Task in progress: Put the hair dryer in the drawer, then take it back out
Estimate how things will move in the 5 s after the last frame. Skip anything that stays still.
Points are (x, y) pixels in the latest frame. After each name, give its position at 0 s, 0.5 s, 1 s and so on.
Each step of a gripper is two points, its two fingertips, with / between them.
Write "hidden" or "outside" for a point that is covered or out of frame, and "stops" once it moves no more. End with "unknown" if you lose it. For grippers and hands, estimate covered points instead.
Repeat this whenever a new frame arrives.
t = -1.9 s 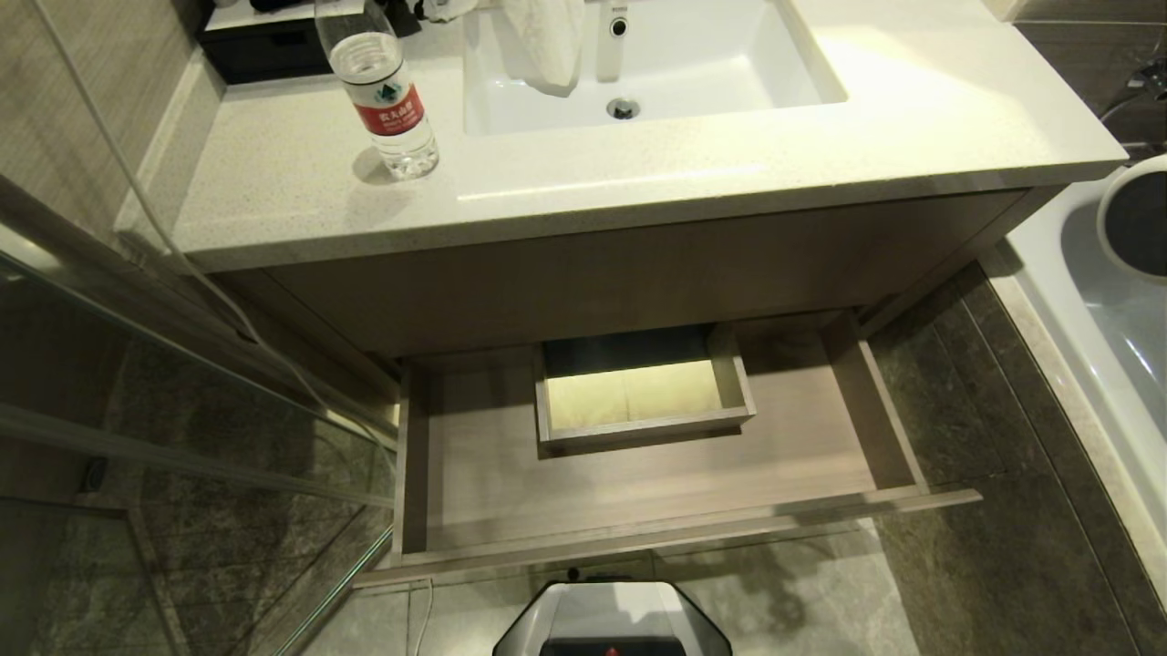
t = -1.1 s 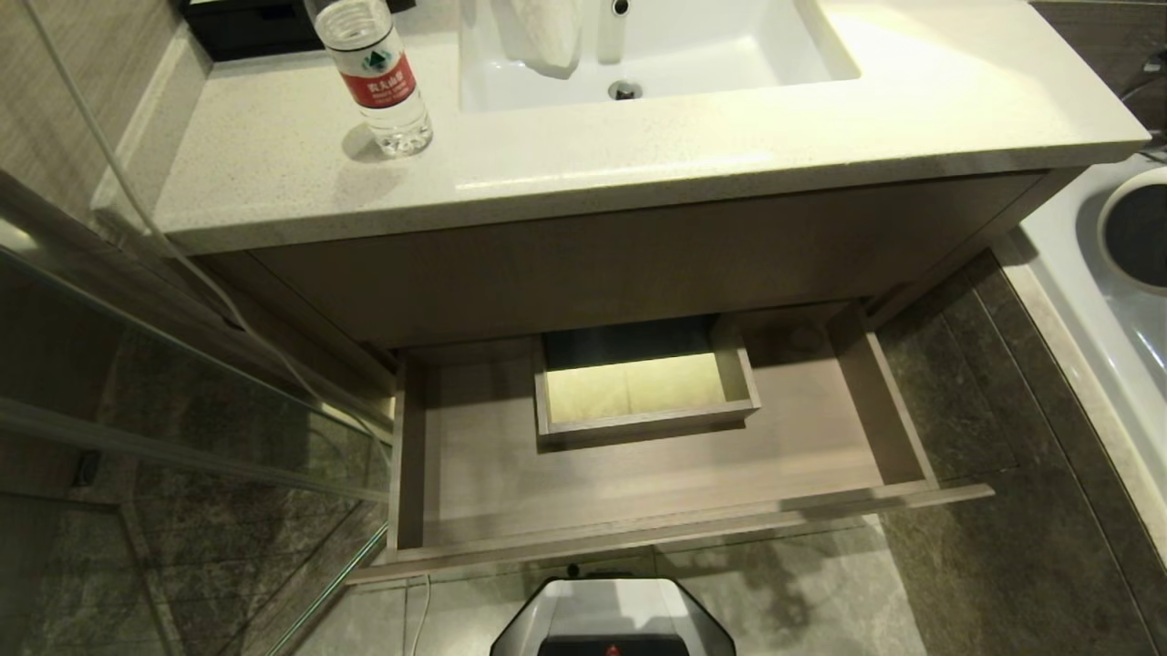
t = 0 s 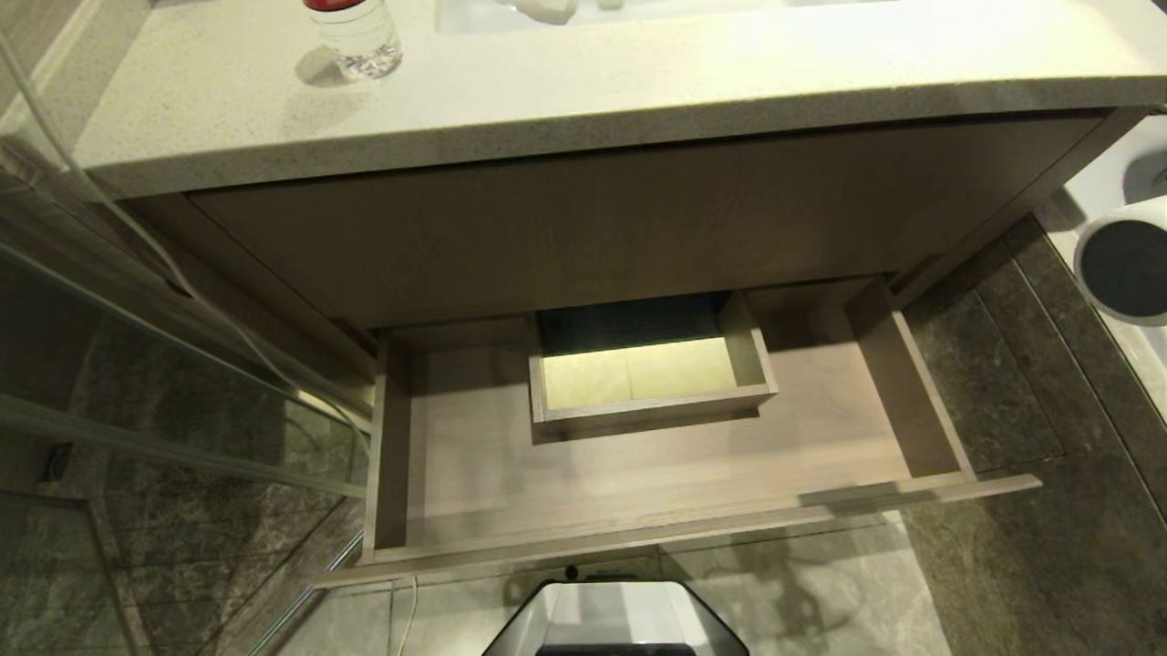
white hair dryer: (1131, 266) (1127, 271) (1126, 274) (1127, 279) (1129, 277) (1127, 279) (1117, 303) (1070, 330) (1002, 334) (949, 338) (922, 342)
wooden drawer: (653, 441) (660, 430) (666, 425) (669, 434) (672, 444) stops
robot's right gripper: outside outside outside outside outside outside (1151, 350)/outside (1036, 349)/(1068, 339) (947, 329)/(973, 321) (900, 328)/(922, 320) (881, 339)/(918, 325)

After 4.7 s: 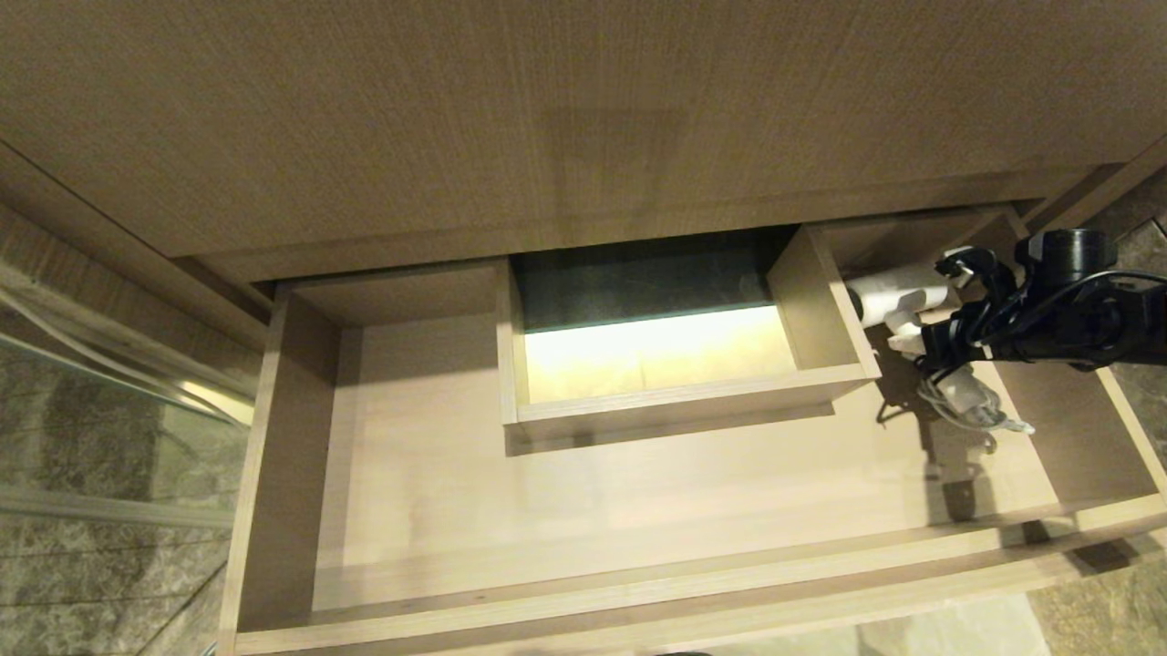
white hair dryer: (924, 341) (920, 344) (915, 347) (914, 348) (914, 348) (914, 348) (913, 347) (910, 340) (877, 276) hidden hidden
wooden drawer: (675, 452) (675, 452) (675, 452) (675, 452) (675, 452) (675, 452) (675, 450) (674, 443) (661, 366) (648, 287) (644, 258)
robot's right gripper: (889, 333)/(914, 324) (886, 331)/(931, 316) (979, 321)/(1011, 314) (1095, 442)/(1097, 441) (1157, 580)/(1160, 578) (1156, 622)/(1158, 621) (1127, 595)/(1130, 594) (1095, 549)/(1097, 548) (1069, 426)/(1071, 425) (1052, 278)/(1054, 277) (1087, 363)/(1090, 363)

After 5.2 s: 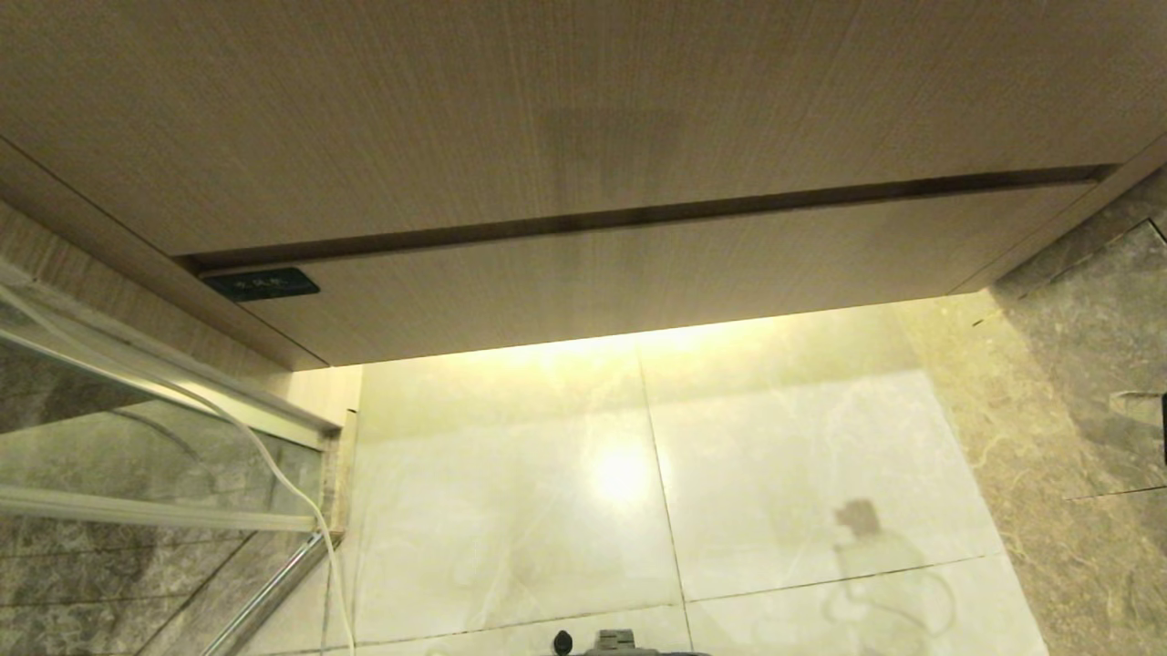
robot's right gripper: (1111, 381)/(1114, 380) (1157, 477)/(1161, 477) outside (1094, 479)/(1095, 475) (926, 392)/(925, 389) (836, 368)/(836, 366) (818, 342)/(818, 339) (797, 315)/(797, 312) (786, 325)/(787, 285) (763, 311)/(773, 233) (739, 304)/(756, 215)

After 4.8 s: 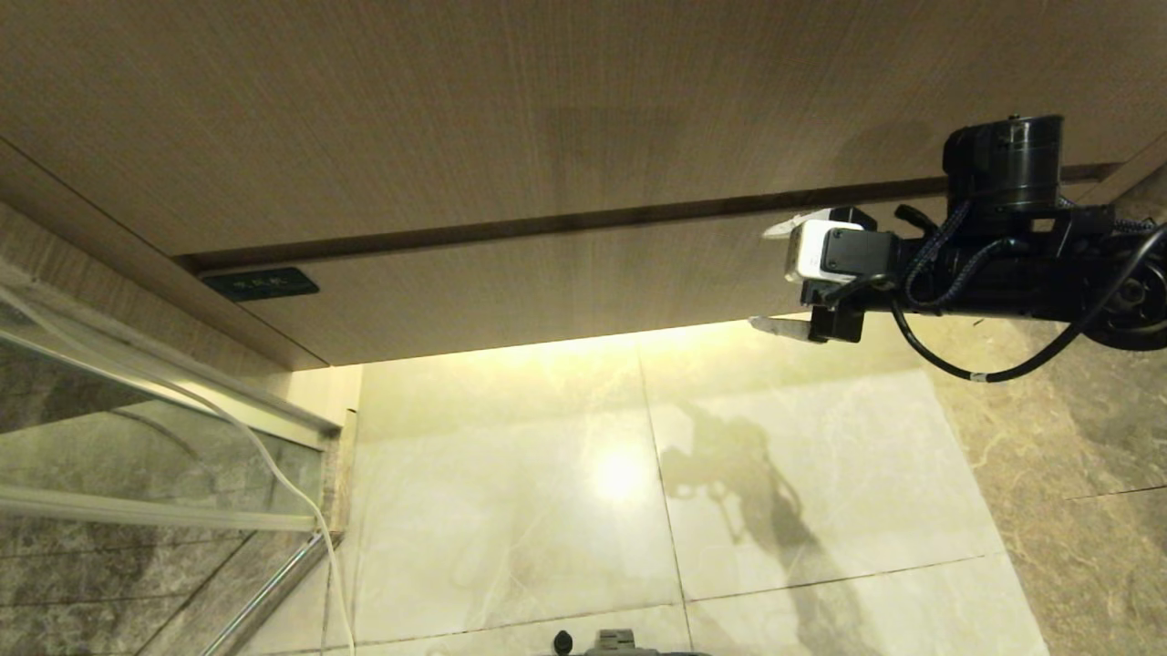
robot's right gripper: (748, 310)/(761, 224) (736, 303)/(754, 213) (731, 290)/(754, 196) (728, 286)/(751, 190) (725, 292)/(745, 198) (717, 290)/(736, 197) (709, 285)/(728, 195) (707, 291)/(724, 206) (708, 315)/(720, 233) (721, 337)/(728, 257) (739, 356)/(743, 276)

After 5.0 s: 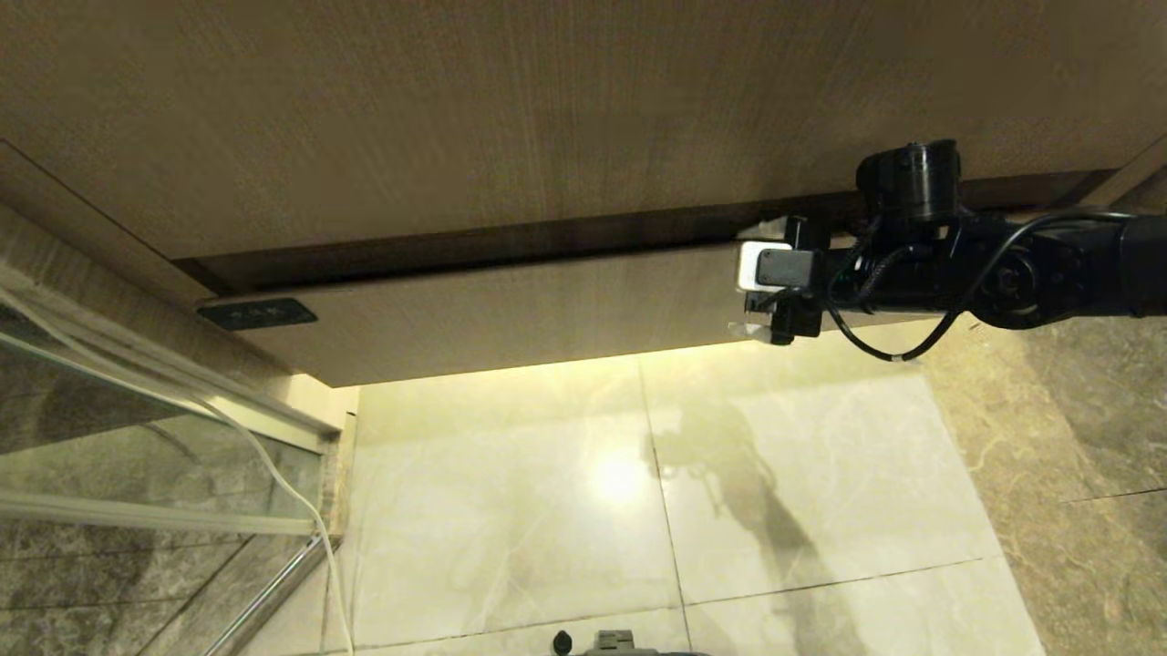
white hair dryer: hidden hidden (861, 250) (876, 276) (879, 279) (884, 288) (890, 299) (899, 315) (908, 335) stops
wooden drawer: (645, 273) (650, 300) (656, 342) (660, 368) (660, 371) (662, 382) (665, 397) (668, 419) (673, 445) stops
robot's right gripper: (739, 356)/(743, 276) (750, 370)/(752, 290) (795, 458)/(790, 374) (834, 474)/(850, 393) (966, 525)/(990, 425) (1041, 475)/(1070, 430) (1099, 417)/(1102, 416) (1099, 342)/(1102, 341) (1056, 318)/(1059, 317) (978, 320)/(1036, 313) (927, 328)/(1003, 325)

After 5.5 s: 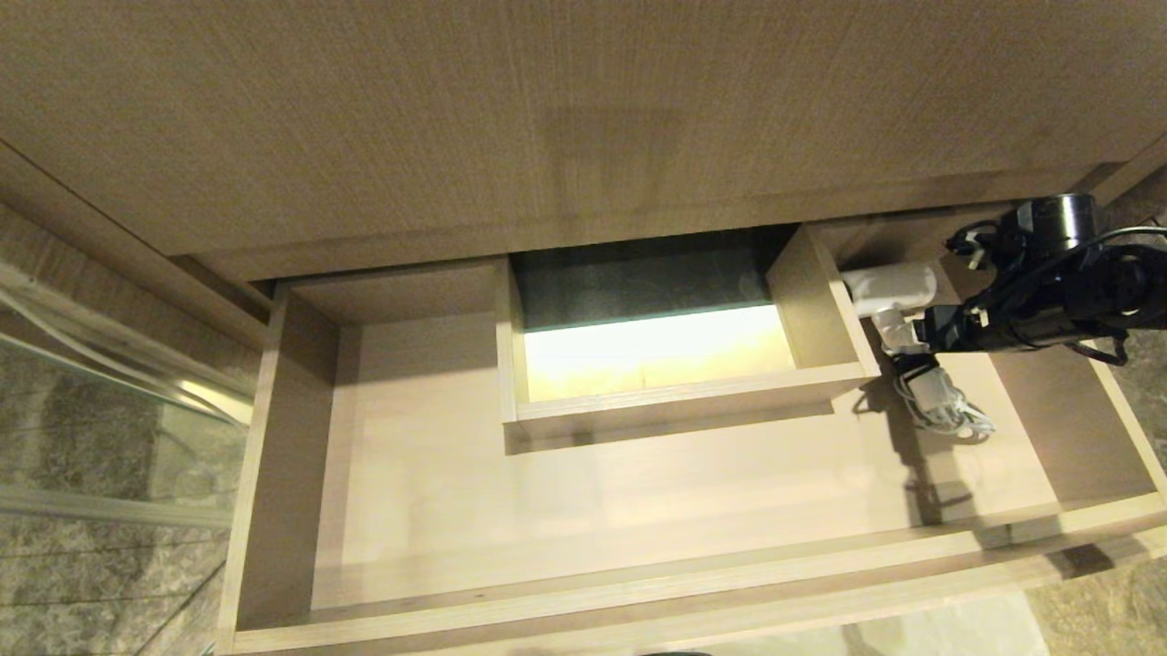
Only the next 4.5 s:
white hair dryer: (910, 341) (910, 341) (910, 341) (908, 342) (913, 343) (946, 341) (1021, 334) (1089, 312) (1119, 271) (1135, 240)
robot's right gripper: (888, 333)/(963, 330) (868, 341)/(938, 338) (851, 339)/(917, 336) (849, 342)/(903, 340) (867, 342)/(895, 341) (895, 334)/(926, 332) (957, 325)/(995, 322) (1043, 343)/(1092, 335) (1122, 317)/outside outside

